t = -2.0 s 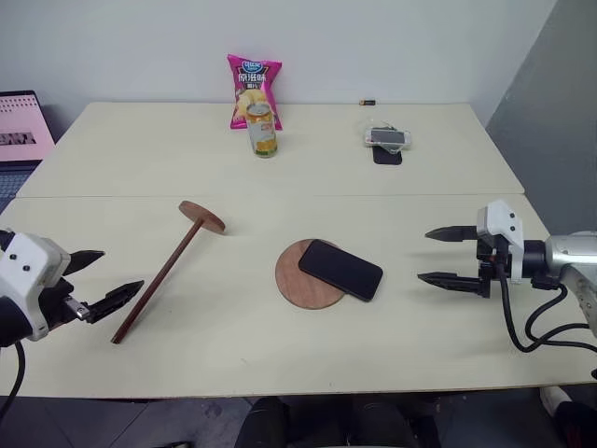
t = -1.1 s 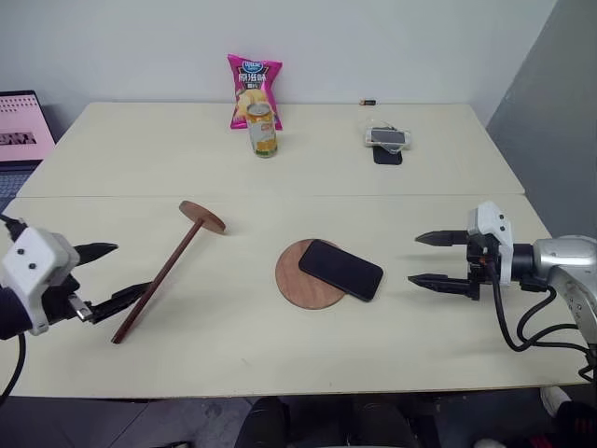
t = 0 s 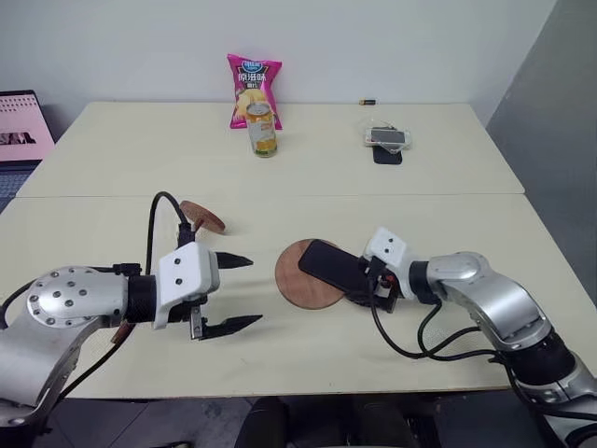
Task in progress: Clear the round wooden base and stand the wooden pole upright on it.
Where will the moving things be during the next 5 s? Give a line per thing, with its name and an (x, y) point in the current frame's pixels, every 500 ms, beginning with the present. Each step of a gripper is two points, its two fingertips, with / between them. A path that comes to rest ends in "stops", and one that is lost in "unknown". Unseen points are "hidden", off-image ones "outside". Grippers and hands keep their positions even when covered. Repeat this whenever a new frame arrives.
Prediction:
black smartphone: (340, 270) (343, 270) (342, 272) (340, 272) (339, 271) (329, 268) (321, 265) (360, 240) (399, 215) (424, 202) (430, 211)
left gripper: (254, 262)/(263, 315) (256, 264)/(266, 316) (255, 263)/(265, 315) (257, 260)/(268, 313) (261, 263)/(271, 315) (261, 261)/(271, 312) (260, 256)/(271, 308) (277, 238)/(291, 289) (295, 221)/(311, 271) (307, 212)/(324, 259) (306, 210)/(324, 258)
right gripper: (347, 268)/(340, 293) (349, 266)/(342, 289) (367, 265)/(360, 298) (391, 275)/(369, 295) (363, 279)/(354, 289) (351, 278)/(347, 286) (342, 275)/(340, 282) (378, 254)/(377, 260) (414, 233)/(413, 238) (442, 216)/(436, 221) (476, 193)/(444, 203)

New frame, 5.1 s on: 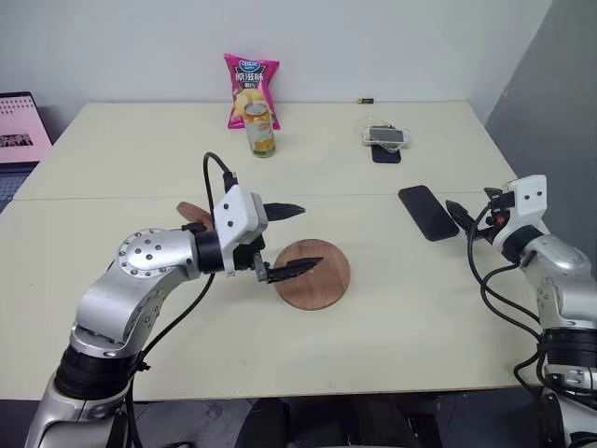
wooden pole with round top: (174, 258) (174, 258) (174, 258) (174, 258) (174, 258) (172, 256) (185, 228) (241, 144) (293, 135) (320, 161) (327, 169)
left gripper: (306, 210)/(324, 258) (259, 216)/(277, 252) (211, 228)/(228, 251) (177, 239)/(192, 251) (188, 245)/(201, 254) (185, 247)/(191, 253) (197, 225)/(203, 231) (250, 155)/(257, 161) (306, 150)/(313, 156) (331, 176)/(338, 183) (337, 181)/(343, 188)
right gripper: (483, 189)/(446, 200) (426, 210)/(406, 238) (372, 239)/(366, 282) (328, 261)/(334, 315) (325, 254)/(331, 309) (323, 246)/(328, 300) (329, 243)/(332, 296) (359, 236)/(355, 286) (379, 238)/(365, 282) (380, 254)/(366, 298) (379, 259)/(366, 302)

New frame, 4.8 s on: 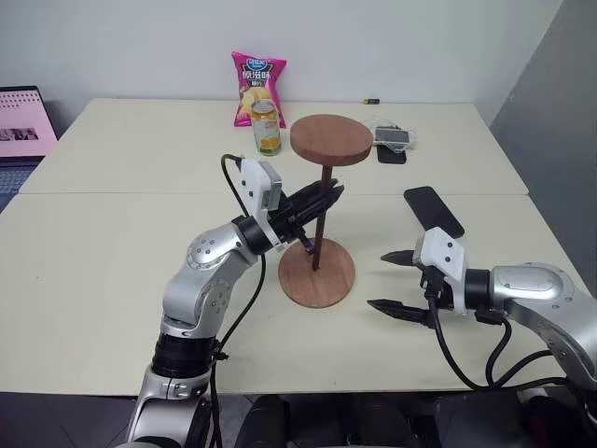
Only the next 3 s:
wooden pole with round top: (327, 167) (326, 173) (328, 175) (324, 180) (320, 186) (317, 189) (312, 188)
left gripper: (338, 179)/(344, 186) (337, 185)/(342, 191) (339, 186)/(345, 192) (335, 192)/(342, 198) (331, 199)/(339, 204) (326, 206)/(335, 215) (310, 222)/(329, 248)

